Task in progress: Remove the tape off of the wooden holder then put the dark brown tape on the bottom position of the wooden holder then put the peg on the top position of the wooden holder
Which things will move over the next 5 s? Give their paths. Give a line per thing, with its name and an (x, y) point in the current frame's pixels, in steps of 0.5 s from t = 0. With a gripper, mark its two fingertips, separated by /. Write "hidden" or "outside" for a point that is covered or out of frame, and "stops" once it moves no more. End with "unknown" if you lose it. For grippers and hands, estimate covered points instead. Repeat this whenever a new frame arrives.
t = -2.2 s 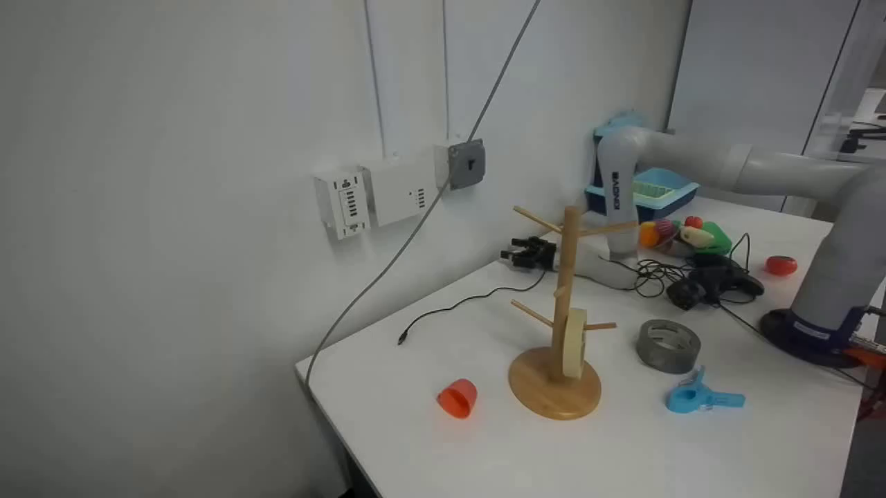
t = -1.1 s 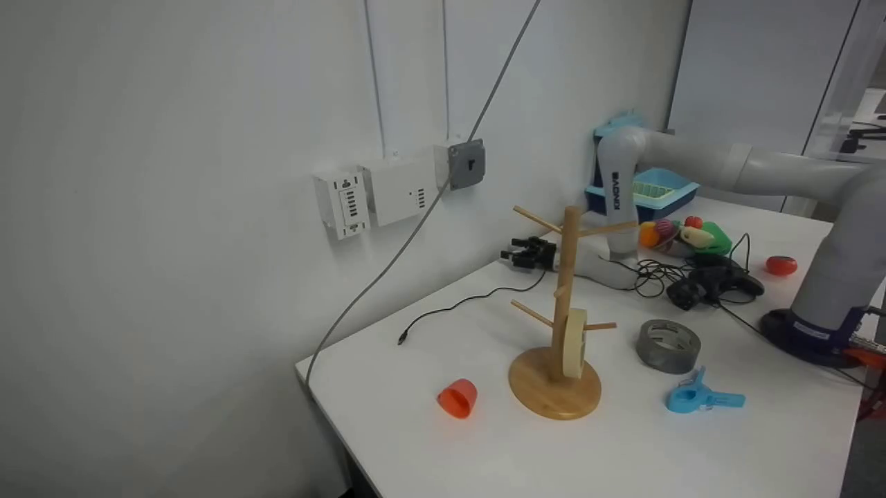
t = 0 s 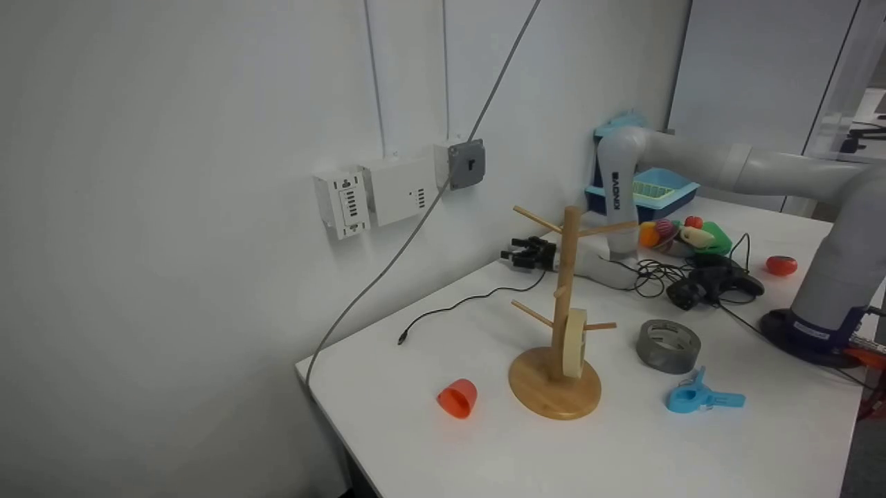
gripper: outside outside (881, 267)/(845, 286) (880, 269)/(843, 290) (874, 277)/(838, 299) (815, 305)/(774, 329) (753, 339)/(703, 361) (725, 355)/(673, 377) (722, 356)/(668, 376) (705, 357)/(642, 366) (663, 363)/(602, 369)

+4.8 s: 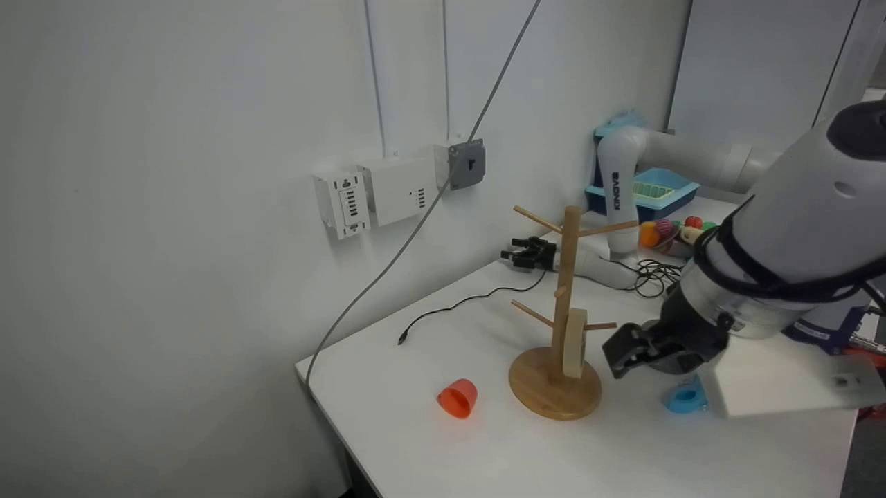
gripper: (680, 363)/(618, 369) (637, 354)/(578, 358) (618, 359)/(563, 362) (609, 364)/(556, 367) (598, 358)/(545, 360) (590, 361)/(552, 362) (580, 364)/(561, 365) (583, 360)/(539, 361) (573, 351)/(522, 351) (581, 347)/(531, 348) (574, 348)/(542, 349)

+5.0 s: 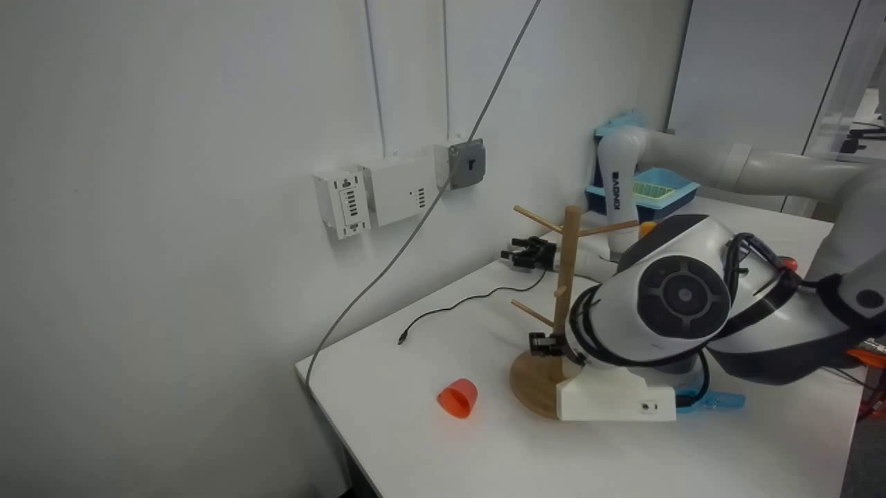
beige masking tape roll: (574, 343) (575, 344) (583, 342) (601, 346) (621, 343) (633, 336) (644, 338) (665, 351) (697, 393) (729, 432) (721, 429)
gripper: (574, 348)/(542, 349) (560, 348)/(556, 348) (571, 339)/(567, 339) (595, 337)/(591, 338) (615, 336)/(610, 336) (624, 325)/(619, 325) (634, 321)/(629, 320) (653, 330)/(648, 329) (687, 379)/(682, 378) (719, 428)/(714, 428) (723, 425)/(711, 425)

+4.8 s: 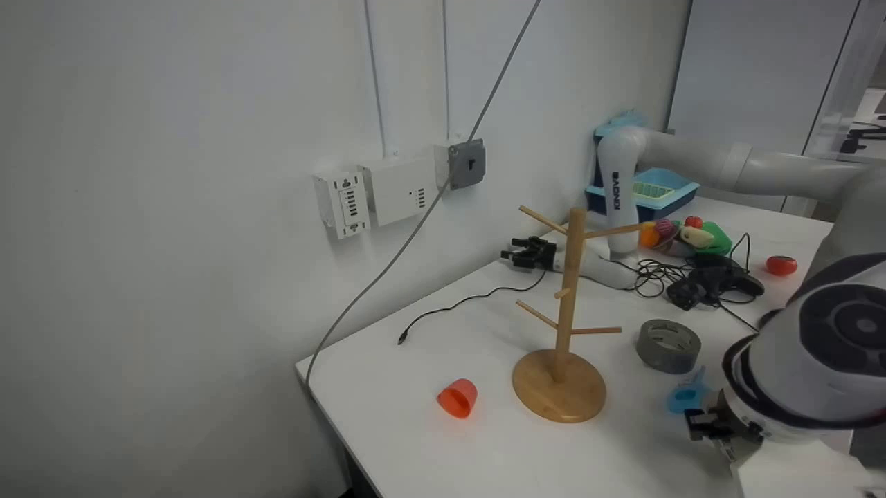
beige masking tape roll: (732, 434) (705, 423) (696, 436) (689, 438) stops
gripper: (726, 433)/(721, 433) (719, 412)/(685, 414) (725, 401)/(662, 407) (718, 403)/(655, 407) (709, 382)/(646, 383) (719, 352)/(655, 350) (734, 329)/(672, 322) (734, 325)/(672, 318) (736, 325)/(675, 315) (737, 337)/(679, 325) (719, 351)/(665, 336)

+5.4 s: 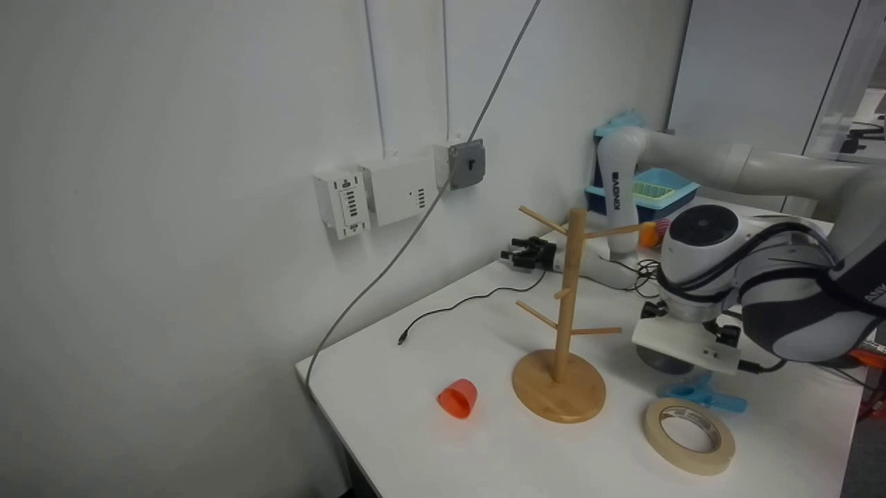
dark grey duct tape roll: (669, 346) (663, 345) (666, 330) (671, 310) (684, 288) (699, 278) (706, 277) (713, 276) (704, 286) (684, 314) (682, 314)
gripper: (710, 352)/(661, 337) (693, 356)/(674, 350) (692, 344)/(681, 341) (700, 319)/(690, 316) (718, 291)/(707, 289) (739, 273)/(726, 271) (757, 265)/(744, 264) (756, 273)/(742, 272) (745, 275)/(732, 275) (718, 315)/(706, 315) (719, 314)/(707, 313)

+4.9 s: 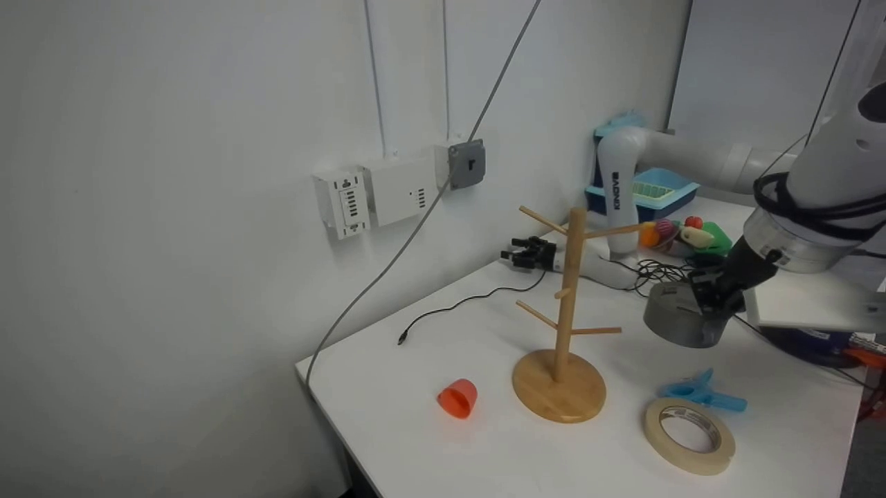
dark grey duct tape roll: (684, 314) (676, 314) (656, 318) (642, 325) (621, 333) (597, 342) (590, 346) stops
gripper: (719, 314)/(707, 313) (711, 314)/(699, 313) (686, 315)/(674, 314) (675, 327)/(663, 326) (662, 330)/(651, 329) (682, 345)/(642, 342) (700, 352)/(643, 349) (728, 359)/(669, 362) (744, 333)/(682, 332) (752, 324)/(690, 317) (756, 327)/(692, 316)

